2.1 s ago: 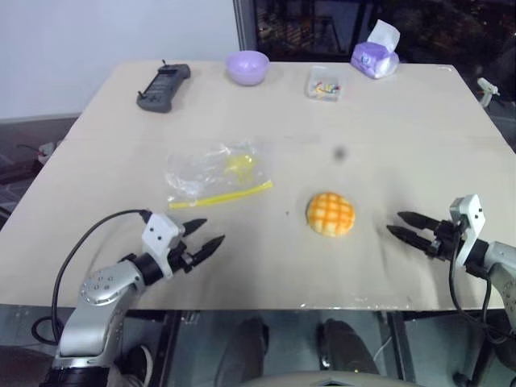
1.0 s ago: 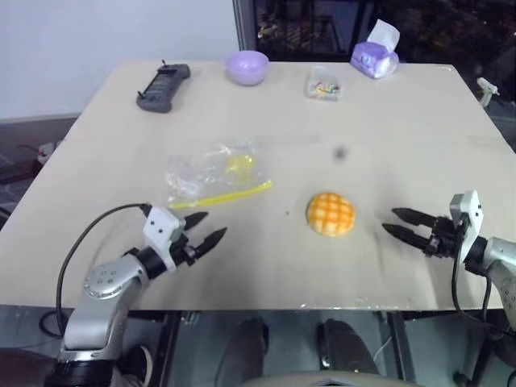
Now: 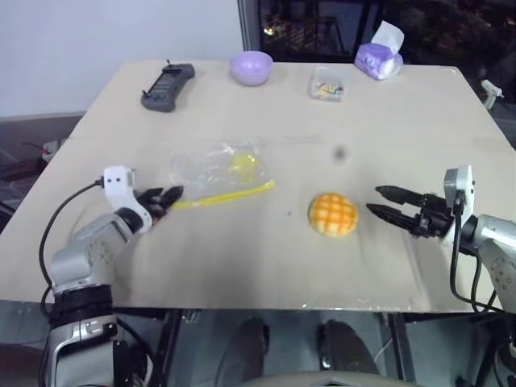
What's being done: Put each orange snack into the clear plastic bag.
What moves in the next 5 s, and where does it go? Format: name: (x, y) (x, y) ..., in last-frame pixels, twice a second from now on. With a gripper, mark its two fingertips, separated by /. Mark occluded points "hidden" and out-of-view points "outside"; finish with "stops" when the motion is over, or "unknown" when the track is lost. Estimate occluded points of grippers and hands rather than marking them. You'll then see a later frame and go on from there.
clear zip bag with yellow seal: (221, 175) (234, 173) (254, 173) (266, 168) (254, 168) (253, 165) (260, 152) (273, 139) (287, 129) (292, 127) (295, 130)
round orange waffle-pattern bun: (333, 215) (333, 215) (332, 215) (324, 210) (301, 193) (299, 192) stops
left gripper: (163, 189)/(183, 187) (199, 181)/(203, 181) (217, 188)/(220, 189) (242, 179)/(244, 181) (246, 182)/(248, 185) (243, 175)/(245, 177) (237, 152)/(240, 155) (253, 123)/(263, 132) (265, 115)/(276, 127) (273, 120)/(280, 127) (274, 128)/(277, 131)
right gripper: (366, 205)/(375, 188) (363, 205)/(372, 188) (350, 206)/(359, 189) (310, 199)/(315, 178) (285, 184)/(287, 166) (285, 171)/(284, 168) (290, 149)/(290, 145) (293, 130)/(294, 125) (297, 114)/(299, 109) (297, 110)/(299, 105) (304, 117)/(306, 113)

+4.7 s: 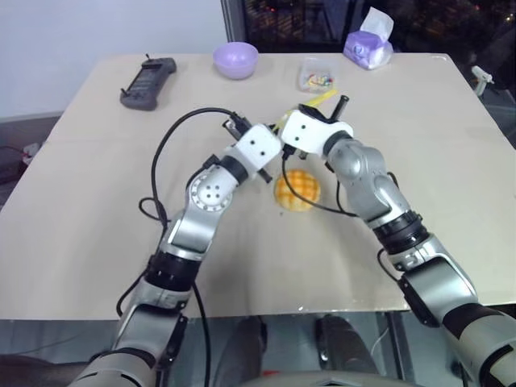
clear zip bag with yellow seal: (293, 127) (297, 133) (290, 136) (290, 140) (284, 144) (277, 146) (276, 142) (275, 139) (270, 138) (268, 139) (273, 142)
round orange waffle-pattern bun: (297, 190) (297, 190) (296, 189) (296, 189) (296, 189) (296, 189) (296, 189) (296, 189) (292, 189) (296, 182) (318, 160)
left gripper: (277, 124)/(280, 127) (273, 131)/(276, 134) (264, 139)/(267, 142) (264, 147)/(268, 150) (271, 152)/(275, 156) (278, 156)/(281, 160) (271, 156)/(274, 159) (263, 154)/(266, 156) (256, 153)/(259, 156) (253, 156)/(257, 160) (261, 161)/(264, 164)
right gripper: (297, 110)/(299, 105) (309, 122)/(311, 118) (307, 129)/(310, 126) (303, 134)/(306, 131) (299, 142)/(302, 138) (292, 152)/(298, 137) (293, 149)/(307, 111) (301, 173)/(322, 148) (291, 200)/(314, 181) (301, 193)/(313, 183) (327, 170)/(335, 162)

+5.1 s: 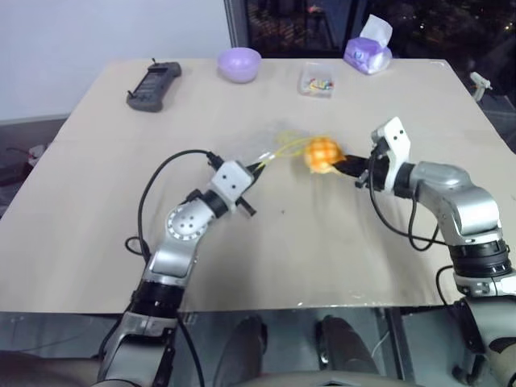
clear zip bag with yellow seal: (274, 143) (276, 145) (277, 148) (279, 154) (280, 159) (282, 163) (283, 165) (282, 162) stops
round orange waffle-pattern bun: (323, 155) (319, 156) (315, 157) (319, 160) (324, 163) (327, 167) (323, 171) (318, 168) (313, 166) (317, 163) (325, 162)
left gripper: (263, 162)/(265, 165) (269, 166)/(271, 169) (274, 169)/(277, 173) (281, 176)/(284, 180) (289, 182)/(291, 186) (295, 187)/(298, 191) (299, 190)/(301, 194) (303, 191)/(305, 195) (307, 192)/(308, 196) (308, 192)/(310, 196) (301, 185)/(303, 189)
right gripper: (332, 165)/(340, 157) (327, 166)/(336, 158) (322, 166)/(332, 159) (325, 168)/(334, 161) (331, 169)/(338, 163) (334, 174)/(341, 167) (330, 177)/(337, 170) (326, 175)/(333, 169) (322, 173)/(329, 167) (325, 170)/(332, 164) (331, 169)/(340, 163)

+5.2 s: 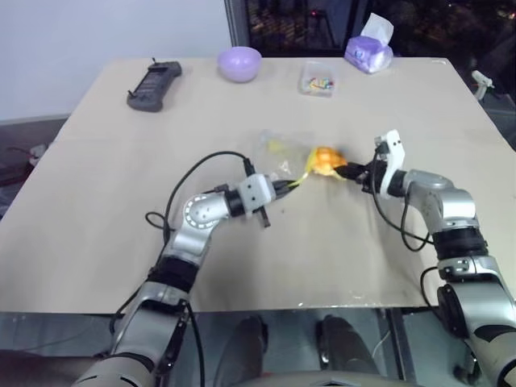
clear zip bag with yellow seal: (285, 156) (298, 164) (306, 159) (306, 151) (308, 149) (311, 151) (312, 153) stops
round orange waffle-pattern bun: (327, 162) (360, 171) (380, 172) (386, 174) (364, 176) (340, 173) (341, 170) (338, 168) (336, 171) (333, 168) (330, 160)
left gripper: (297, 181)/(299, 185) (301, 198)/(302, 202) (294, 182)/(295, 187) (287, 166)/(286, 172) (288, 161)/(286, 168) (294, 166)/(292, 172) (297, 170)/(295, 177) (299, 172)/(297, 178) (302, 172)/(300, 179) (306, 174)/(303, 181) (307, 175)/(305, 182)
right gripper: (334, 169)/(343, 164) (368, 178)/(376, 173) (386, 180)/(395, 175) (392, 183)/(400, 178) (371, 186)/(379, 180) (348, 181)/(356, 175) (348, 178)/(356, 173) (345, 176)/(353, 171) (342, 178)/(350, 172) (338, 174)/(345, 169) (335, 167)/(342, 163)

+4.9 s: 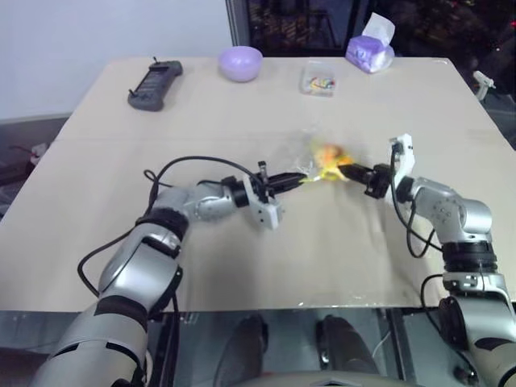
clear zip bag with yellow seal: (316, 156) (303, 155) (311, 157) (311, 162) (313, 163) (317, 159) (323, 152) (329, 145) (326, 139) (318, 148) (318, 148)
round orange waffle-pattern bun: (333, 160) (318, 157) (319, 156) (314, 165) (315, 168) (319, 163) (326, 154) (333, 144) (329, 145) (316, 160) (315, 161)
left gripper: (307, 175)/(305, 181) (308, 176)/(306, 182) (310, 177)/(308, 183) (310, 177)/(308, 183) (307, 170)/(304, 177) (303, 161)/(301, 168) (301, 150)/(299, 157) (298, 138)/(296, 145) (299, 113)/(297, 120) (300, 115)/(298, 123) (302, 119)/(300, 125)
right gripper: (338, 168)/(345, 164) (324, 166)/(331, 160) (322, 165)/(329, 160) (318, 176)/(317, 169) (344, 192)/(351, 179) (356, 181)/(365, 169) (361, 160)/(366, 151) (366, 139)/(368, 134) (356, 122)/(360, 109) (330, 136)/(337, 113) (310, 121)/(318, 94)

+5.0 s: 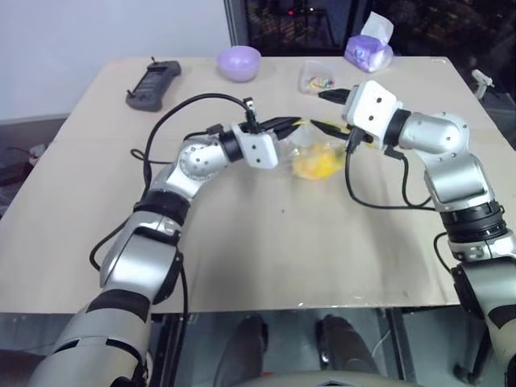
clear zip bag with yellow seal: (318, 148) (318, 148) (318, 148) (318, 148) (318, 148) (318, 148) (318, 148) (314, 143) (310, 136) (312, 153) (314, 173)
round orange waffle-pattern bun: (315, 161) (315, 161) (314, 161) (314, 161) (314, 161) (314, 161) (314, 161) (314, 158) (313, 153) (318, 162) (324, 170)
left gripper: (302, 119)/(300, 125) (302, 115)/(300, 122) (300, 118)/(298, 124) (299, 118)/(298, 124) (299, 118)/(298, 124) (299, 118)/(298, 124) (299, 117)/(298, 123) (285, 104)/(285, 110) (277, 96)/(277, 103) (271, 127)/(277, 142) (265, 166)/(277, 190)
right gripper: (310, 121)/(318, 94) (306, 130)/(313, 104) (310, 123)/(311, 115) (309, 124)/(311, 114) (307, 128)/(312, 110) (309, 123)/(311, 114) (309, 123)/(310, 115) (330, 128)/(332, 122) (357, 139)/(360, 133) (363, 167)/(369, 156) (371, 201)/(380, 184)

